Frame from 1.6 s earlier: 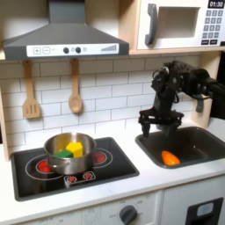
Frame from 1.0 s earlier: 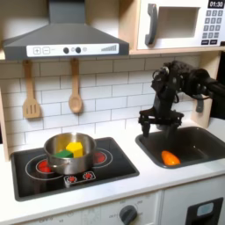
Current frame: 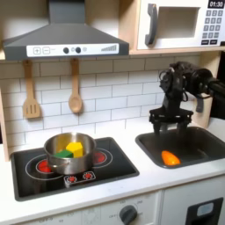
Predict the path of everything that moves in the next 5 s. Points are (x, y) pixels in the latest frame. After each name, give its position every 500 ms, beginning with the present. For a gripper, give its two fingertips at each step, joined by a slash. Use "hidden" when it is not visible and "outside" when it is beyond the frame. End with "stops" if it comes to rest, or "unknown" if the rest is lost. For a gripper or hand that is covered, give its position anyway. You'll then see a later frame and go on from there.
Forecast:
gripper: (158, 133)/(177, 133) (162, 132)/(181, 132) (162, 131)/(180, 131) (162, 131)/(180, 131) (162, 131)/(180, 131) (167, 132)/(185, 133) (160, 138)/(178, 138) (132, 137)/(150, 137) (116, 137)/(134, 138) (106, 134)/(125, 134) (101, 133)/(121, 132)

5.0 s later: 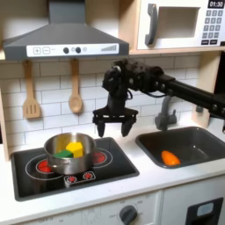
green block: (64, 157) (64, 157) (64, 157) (64, 157) (64, 157) (61, 157) stops
gripper: (101, 133)/(121, 132) (99, 138)/(117, 136) (99, 138)/(116, 134) (92, 134)/(109, 130) (82, 140)/(99, 136) (70, 146)/(87, 142) (64, 144)/(82, 139) (63, 147)/(80, 142) (62, 153)/(79, 148) stops

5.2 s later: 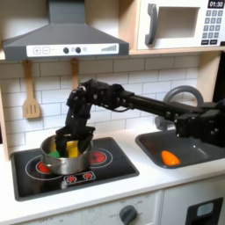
steel pot: (67, 154) (66, 154) (67, 153) (70, 153) (73, 153) (76, 153) (77, 152) stops
yellow block: (71, 150) (72, 150) (72, 150) (74, 149) (75, 149) (76, 148) (78, 148) stops
green block: (58, 156) (58, 156) (60, 156) (63, 155) (67, 155) (70, 155) (71, 155) stops
gripper: (60, 152)/(77, 149) (65, 151)/(74, 149) (73, 148)/(74, 148) (78, 141)/(82, 140) (76, 140)/(92, 136) (78, 138)/(95, 135) (80, 134)/(97, 130) (86, 136)/(103, 133) (91, 141)/(109, 138) (96, 142)/(104, 140) (100, 141)/(100, 141)

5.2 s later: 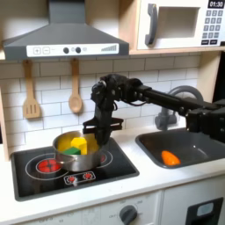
steel pot: (78, 151) (81, 150) (89, 148) (96, 146) (102, 144) (109, 143) (116, 143) (121, 143) stops
yellow block: (79, 147) (82, 146) (90, 144) (97, 143) (103, 140) (110, 139) (117, 139) (123, 140) (125, 140) stops
green block: (72, 153) (75, 153) (83, 151) (89, 148) (95, 146) (102, 144) (109, 144) (115, 144) stops
gripper: (100, 141)/(100, 141) (103, 140)/(104, 140) (112, 140)/(112, 140) (120, 140)/(120, 140) (127, 139)/(127, 139) (131, 139)/(131, 139) (139, 138)/(139, 138) (144, 139)/(144, 139) (146, 139)/(146, 139) (142, 139)/(152, 139) (137, 133)/(155, 132)

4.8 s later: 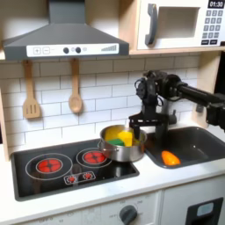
gripper: (138, 136)/(155, 135) (136, 128)/(153, 127) (133, 123)/(150, 122) (127, 124)/(144, 123) (122, 125)/(138, 124) (118, 127)/(135, 125) (117, 130)/(133, 129) (116, 133)/(132, 132) stops

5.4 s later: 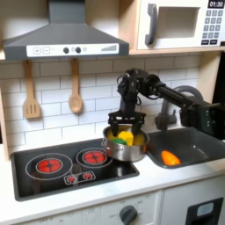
yellow block: (126, 140) (125, 140) (125, 140) (125, 139) (127, 137) (128, 133) (127, 126) (126, 122) (123, 123) (116, 132) (109, 135)
gripper: (115, 133)/(131, 133) (114, 137)/(130, 136) (114, 143)/(130, 142) (117, 143)/(129, 141) (118, 138)/(131, 137) (120, 132)/(132, 131) (119, 125)/(132, 124) (118, 120)/(131, 118) (115, 124)/(127, 122) (110, 133)/(122, 131) (102, 136)/(114, 134)

